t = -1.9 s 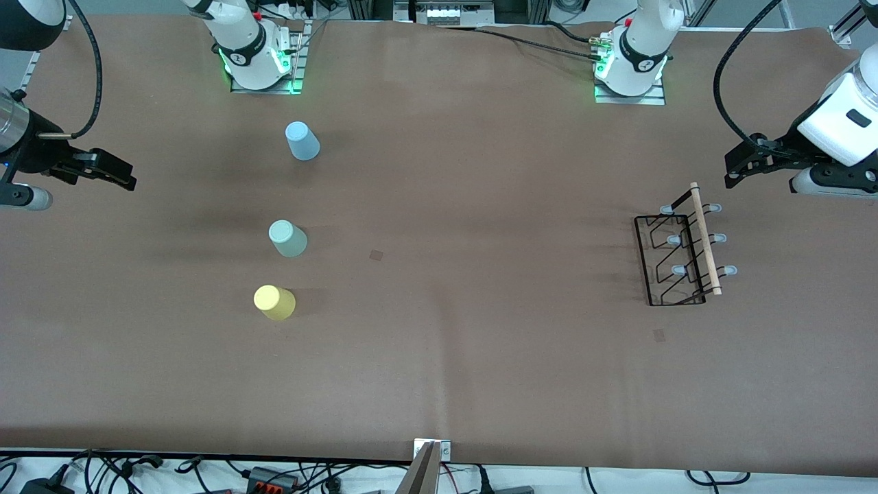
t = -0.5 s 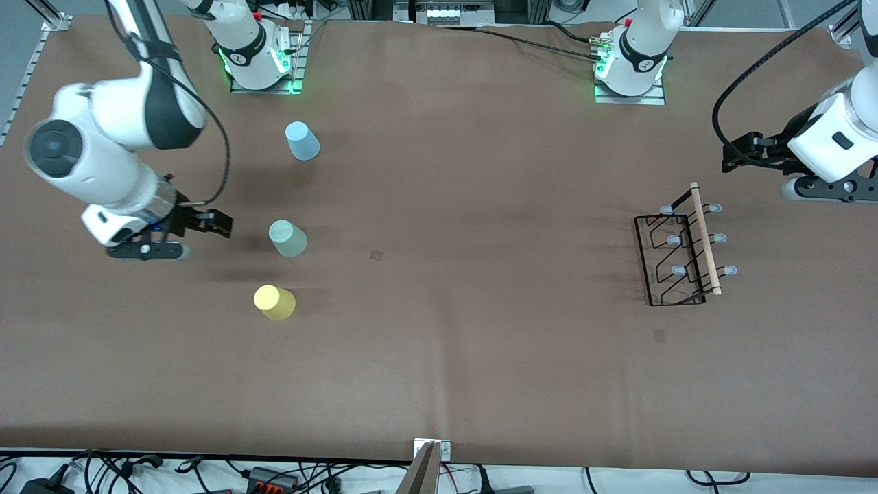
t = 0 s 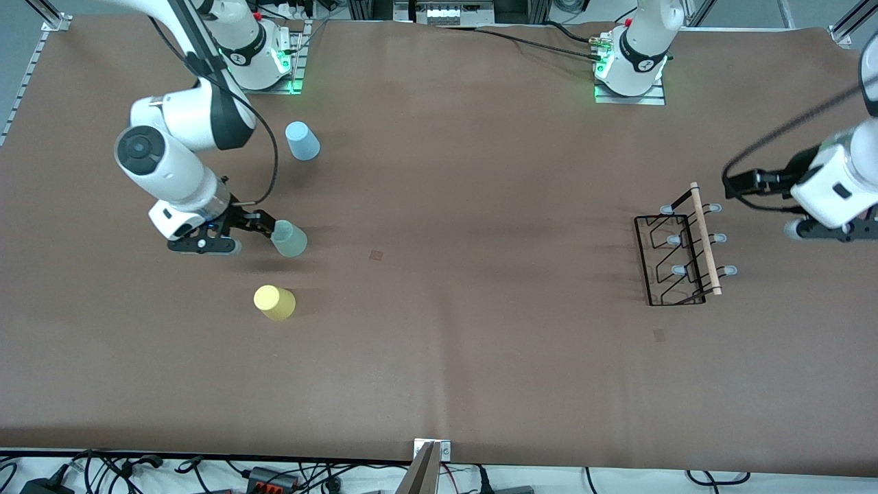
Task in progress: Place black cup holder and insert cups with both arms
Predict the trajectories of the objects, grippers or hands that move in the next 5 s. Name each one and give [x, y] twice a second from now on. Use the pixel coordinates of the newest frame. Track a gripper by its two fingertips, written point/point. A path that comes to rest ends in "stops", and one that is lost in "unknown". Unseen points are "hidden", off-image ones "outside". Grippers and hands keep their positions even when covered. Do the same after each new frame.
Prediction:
black wire cup holder with wooden handle: [682, 251] [682, 251] [682, 251] [682, 251] [682, 251] [687, 251] [654, 253] [572, 257] [507, 255] [479, 245] [472, 242]
robot's left gripper: [729, 194]/[781, 195] [716, 240]/[764, 240] [692, 249]/[735, 249] [687, 243]/[715, 242] [694, 239]/[703, 239] [698, 240]/[705, 240] [667, 242]/[675, 243] [566, 248]/[574, 249] [502, 235]/[510, 235] [477, 229]/[484, 229] [470, 226]/[477, 227]
robot's right gripper: [229, 234]/[268, 235] [258, 237]/[294, 238] [267, 234]/[304, 235] [260, 236]/[297, 236] [259, 234]/[295, 235] [262, 233]/[298, 234] [263, 233]/[300, 234] stops

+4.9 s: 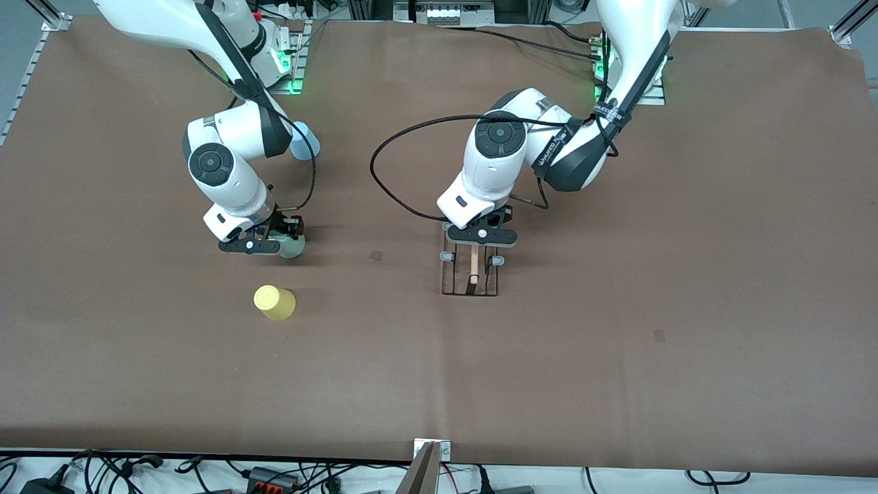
pale green cup: [288, 242] [287, 243] [265, 229] [291, 204] [370, 190] [414, 188] [441, 189] [447, 198] [447, 207] stops
robot's left gripper: [470, 226]/[477, 227] [456, 222]/[483, 224] [505, 217]/[538, 217] [618, 228]/[650, 228] [692, 199]/[726, 202] [705, 176]/[753, 183] [727, 176]/[785, 186] [728, 190]/[785, 197] [730, 192]/[788, 196] stops
robot's right gripper: [269, 236]/[294, 237] [268, 237]/[293, 238] [241, 224]/[269, 225] [263, 194]/[293, 197] [351, 175]/[378, 182] [411, 179]/[436, 189] [429, 170]/[454, 180] [436, 181]/[461, 190] [421, 185]/[457, 199] [292, 218]/[333, 225] [223, 264]/[263, 261]

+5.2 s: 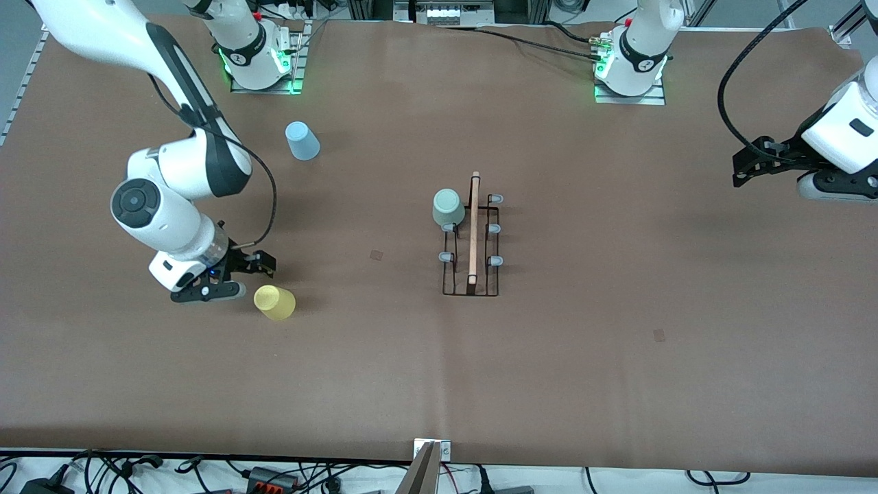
yellow cup: [274, 302] [274, 302] [274, 302] [277, 302] [311, 267] [393, 251] [433, 250] [441, 260] [447, 262] stops
robot's left gripper: [737, 182]/[796, 186] [738, 185]/[796, 188] [737, 185]/[795, 188] [736, 185]/[794, 188] [735, 185]/[793, 187] [735, 184]/[792, 187] [736, 184]/[793, 186] [732, 182]/[789, 186] [724, 181]/[781, 186] [719, 181]/[775, 186] [718, 180]/[774, 185]
robot's right gripper: [230, 280]/[269, 276] [240, 304]/[278, 296] [250, 308]/[285, 301] [254, 307]/[280, 302] [296, 263]/[326, 264] [395, 237]/[424, 244] [412, 247]/[441, 253] [424, 256]/[452, 261] [420, 258]/[457, 264] [309, 262]/[353, 272] [120, 206]/[172, 215]

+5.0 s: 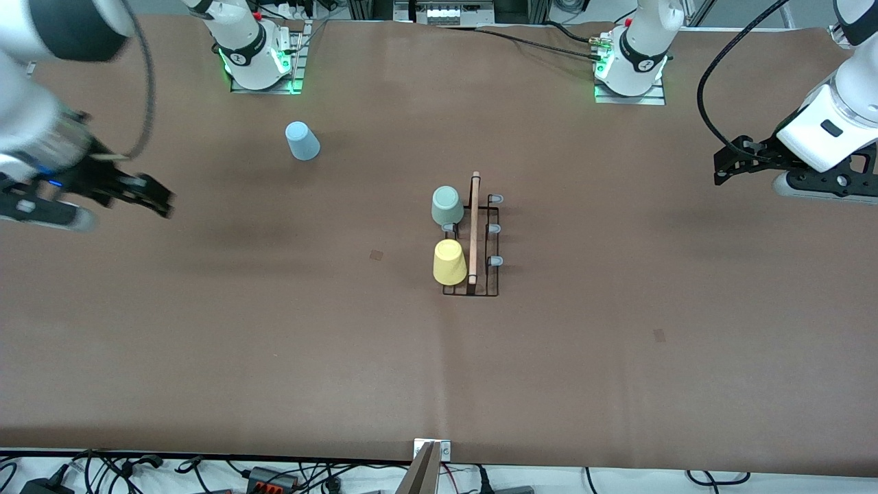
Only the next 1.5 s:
robot's right gripper: [116, 205]/[169, 214] outside/[57, 188] [25, 179]/[79, 187] [52, 183]/[106, 187]

